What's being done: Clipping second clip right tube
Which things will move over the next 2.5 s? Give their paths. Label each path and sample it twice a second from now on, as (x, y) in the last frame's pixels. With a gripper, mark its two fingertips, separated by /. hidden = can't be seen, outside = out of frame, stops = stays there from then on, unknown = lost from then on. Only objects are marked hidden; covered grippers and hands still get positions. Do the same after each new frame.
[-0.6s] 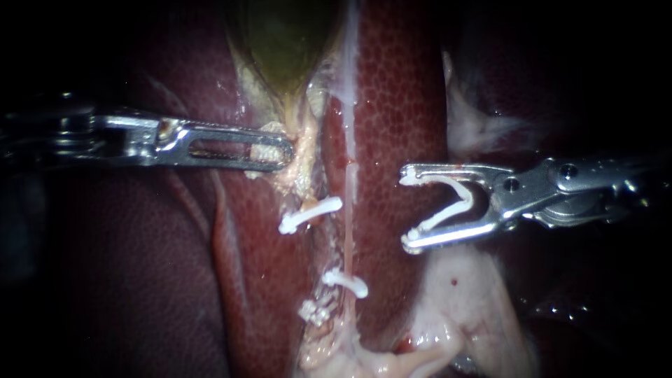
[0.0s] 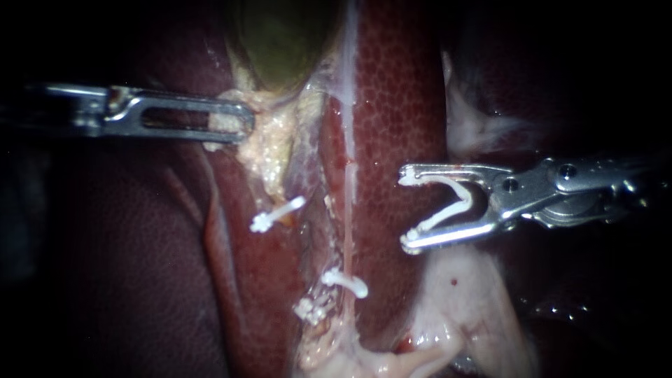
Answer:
white surgical clip: (437, 208) (429, 215) (394, 244) (373, 257) (357, 266) (340, 275)
left gripper: (254, 113)/(250, 130) (225, 102)/(222, 118) (226, 102)/(222, 118) (227, 103)/(224, 119) stops
right gripper: (400, 170)/(403, 249) (395, 177)/(398, 256) (363, 213)/(365, 279) (344, 233)/(344, 286) (327, 248)/(327, 289) (311, 264)/(310, 292)

